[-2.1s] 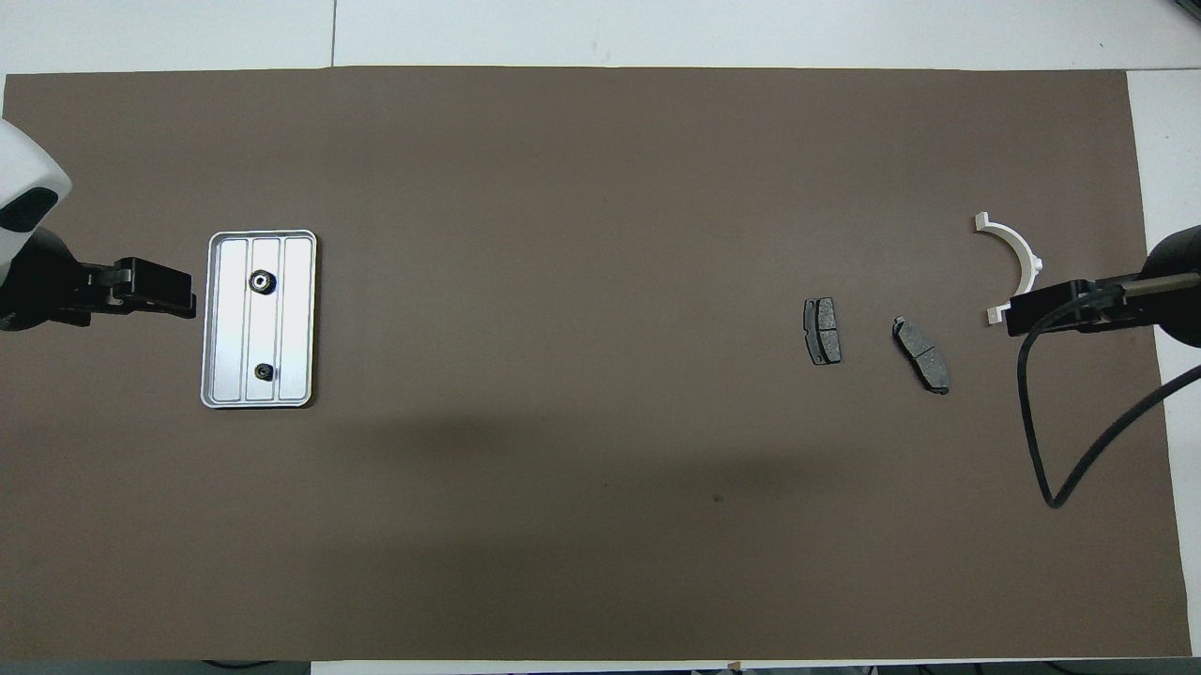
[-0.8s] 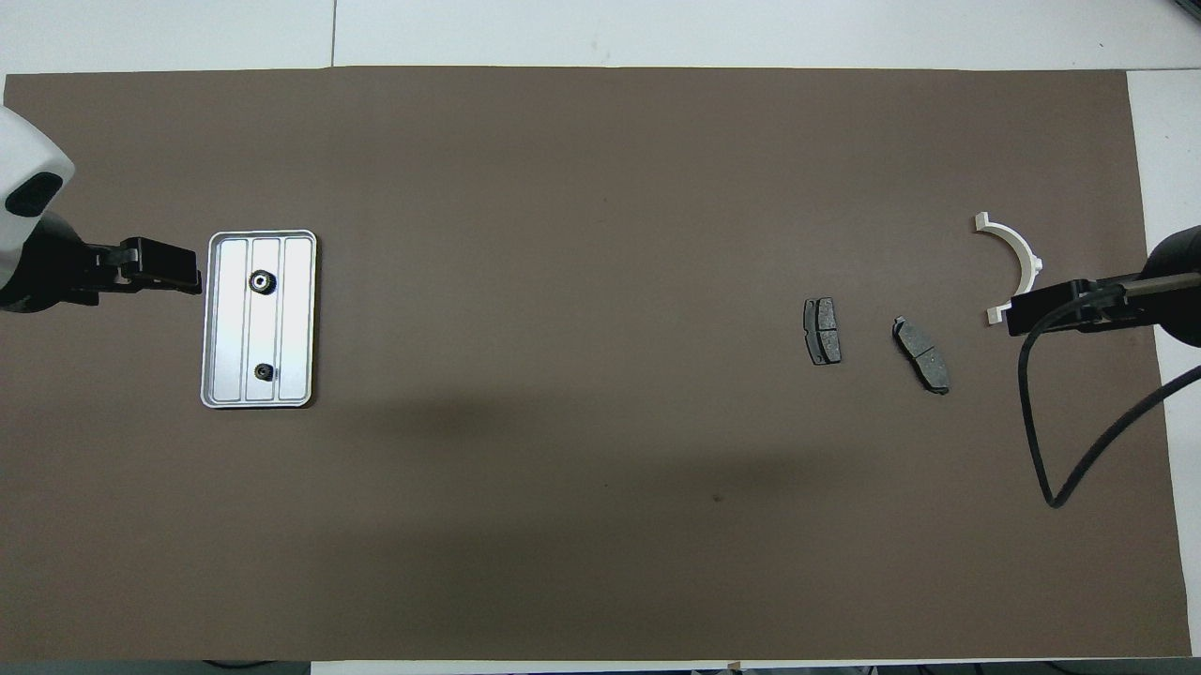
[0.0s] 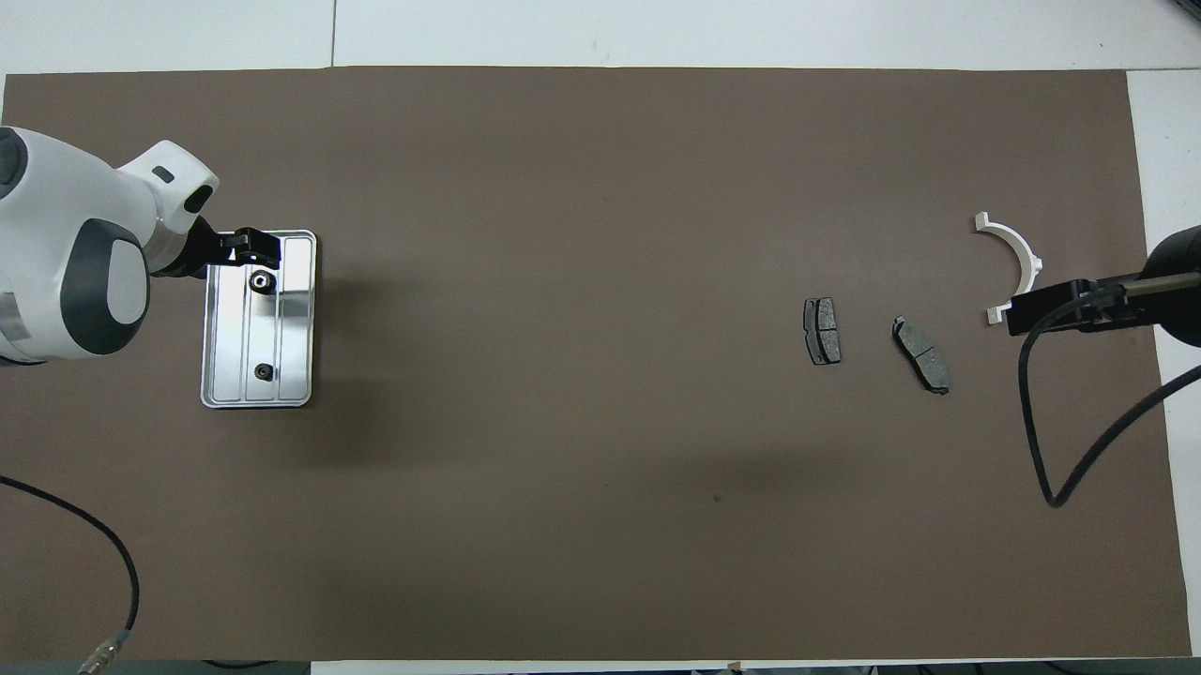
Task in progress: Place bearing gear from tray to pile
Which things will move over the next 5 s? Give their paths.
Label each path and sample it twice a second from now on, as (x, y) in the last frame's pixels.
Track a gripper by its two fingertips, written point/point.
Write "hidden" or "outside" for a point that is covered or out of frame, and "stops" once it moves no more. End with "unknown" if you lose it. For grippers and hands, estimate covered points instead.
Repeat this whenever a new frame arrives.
large black bearing gear: (263, 281) (263, 281) (263, 281) (263, 281) (325, 261) (398, 238) hidden (516, 308) (516, 308) (516, 308) hidden
robot's left gripper: (269, 259)/(201, 268) (273, 281)/(214, 290) (273, 281)/(227, 288) (266, 280)/(242, 284) (295, 252)/(271, 260) (489, 263)/(465, 274) (522, 293)/(500, 303) (526, 300)/(501, 311) (495, 286)/(433, 311) (334, 345)/(263, 353) (281, 358)/(223, 362)
robot's right gripper: (1124, 314)/(1016, 321) (1125, 314)/(1017, 321) (1126, 314)/(1018, 321) (1128, 314)/(1020, 321) (1129, 314)/(1020, 321) (1124, 315)/(1017, 322) (990, 310)/(894, 312) (874, 311)/(789, 307) (805, 314)/(726, 304) (688, 330)/(616, 312) (584, 325)/(519, 305)

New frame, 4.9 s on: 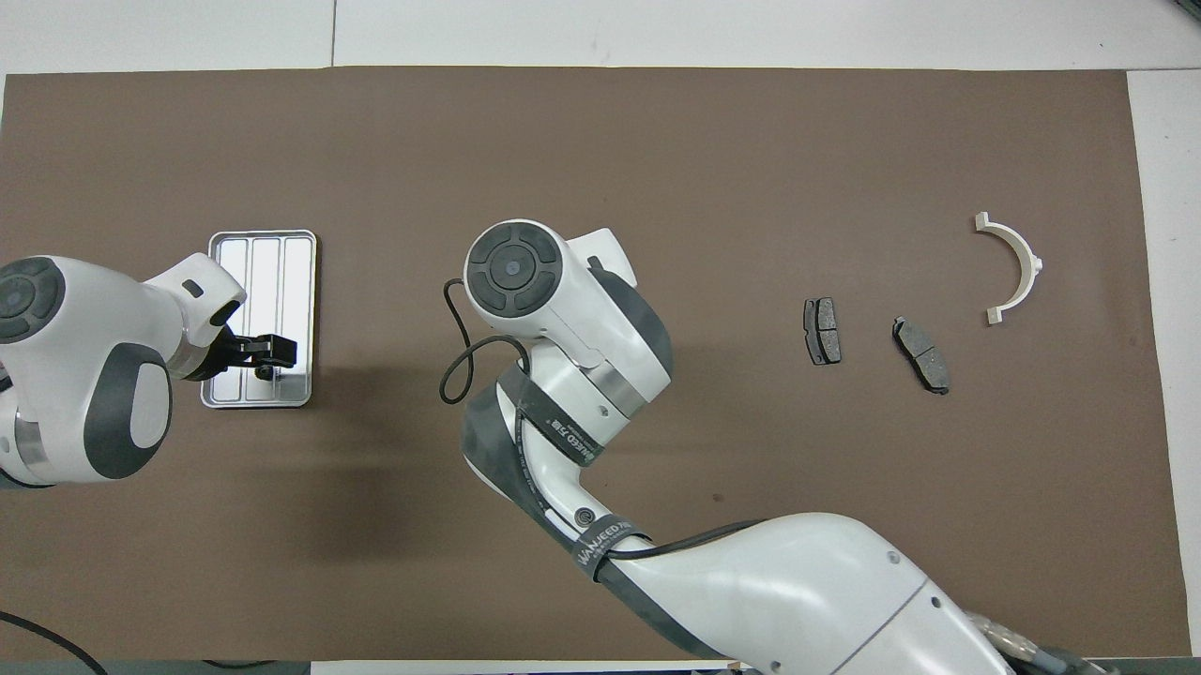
small black bearing gear: (265, 371) (265, 371) (265, 371) (265, 371) (258, 358) (233, 328) (376, 299) (458, 291) hidden hidden hidden
robot's left gripper: (286, 356)/(223, 360) (275, 362)/(225, 369) (282, 364)/(235, 371) (275, 367)/(247, 372) (265, 361)/(249, 364) (237, 330)/(218, 334) (344, 289)/(325, 296) (533, 301)/(517, 308) (523, 288)/(508, 295) (529, 288)/(495, 304) (368, 252)/(295, 279)
robot's right gripper: (595, 327)/(529, 306) (557, 316)/(495, 297) (553, 320)/(493, 302) (546, 317)/(498, 302) (528, 311)/(506, 304) (576, 290)/(553, 285) (840, 181)/(809, 185) (903, 185)/(878, 190) (897, 199)/(874, 205) (902, 200)/(871, 208) (907, 196)/(841, 212)

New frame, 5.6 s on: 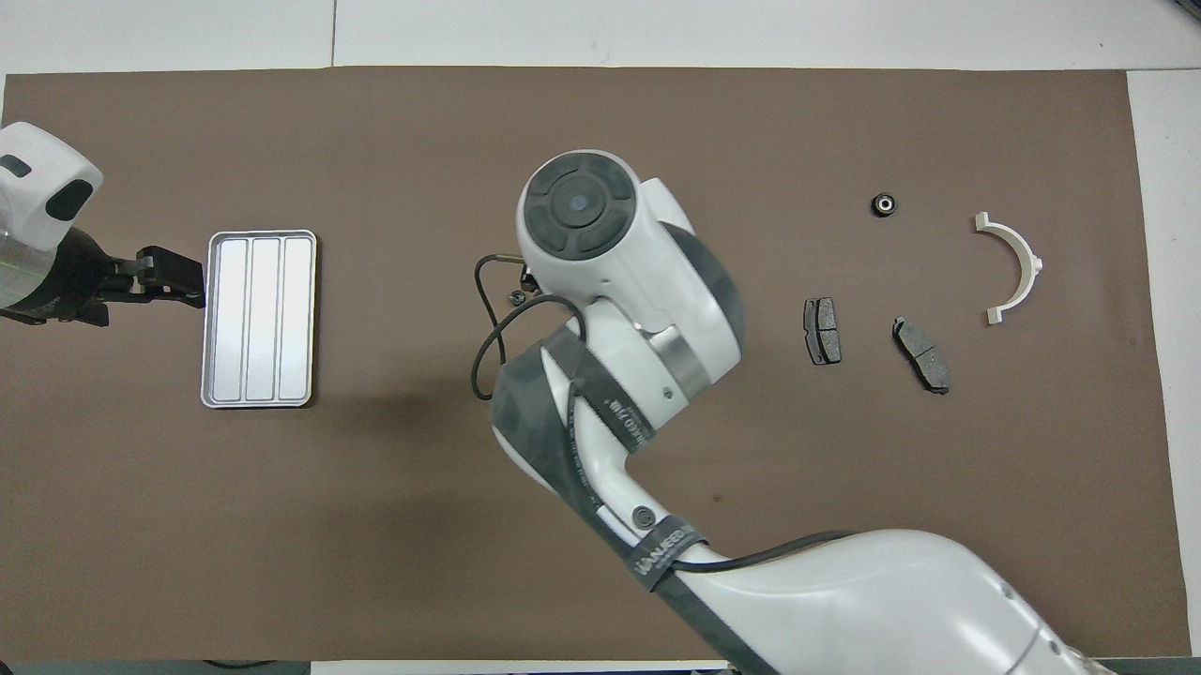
small black bearing gear: (516, 298) hidden hidden hidden hidden hidden hidden hidden hidden (803, 210) (803, 210)
robot's left gripper: (194, 295)/(102, 313) (181, 295)/(89, 315) (169, 297)/(73, 316) (174, 304)/(78, 318) (159, 302)/(59, 316) stops
robot's right gripper: (634, 308)/(561, 292) (560, 326)/(496, 307) (561, 313)/(502, 294) (551, 313)/(503, 299) (534, 305)/(519, 301) (714, 204)/(695, 204) (818, 186)/(801, 188) (813, 211)/(797, 214) (839, 202)/(793, 209) (889, 185)/(820, 192) (935, 181)/(861, 189)

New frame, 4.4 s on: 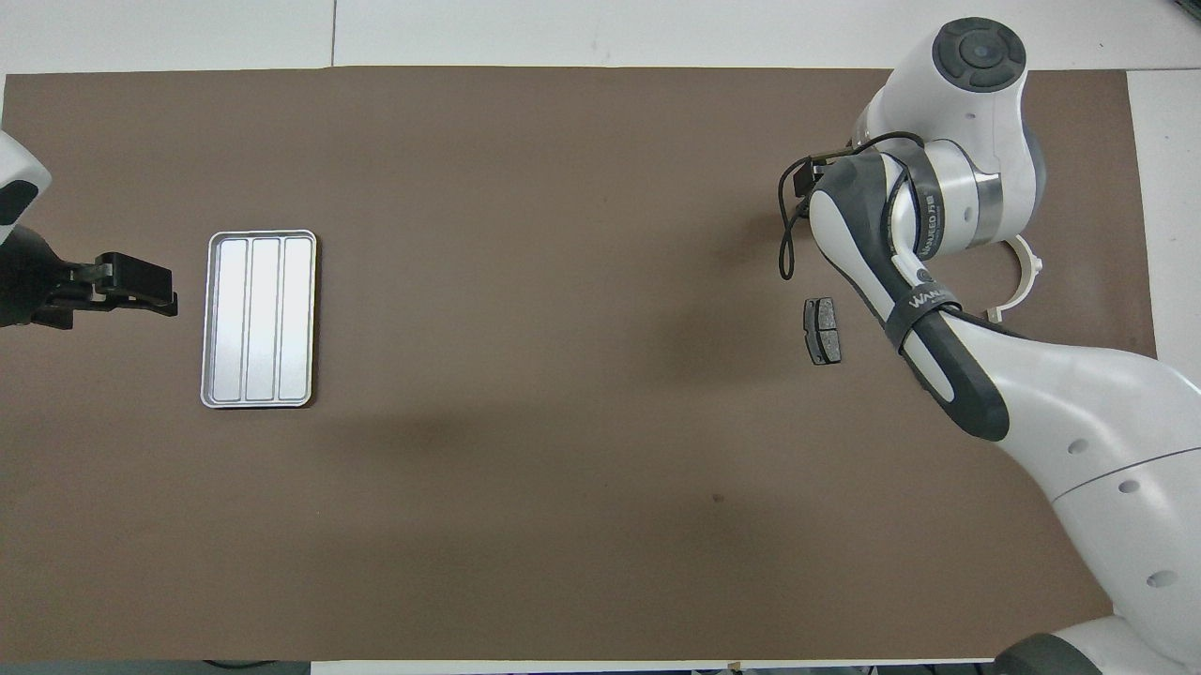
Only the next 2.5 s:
robot's right gripper: (881, 187)/(813, 194) (916, 181)/(844, 188) (1023, 215)/(935, 223) (1129, 304)/(1019, 311) (1134, 336)/(1023, 343) (1131, 336)/(1020, 343)

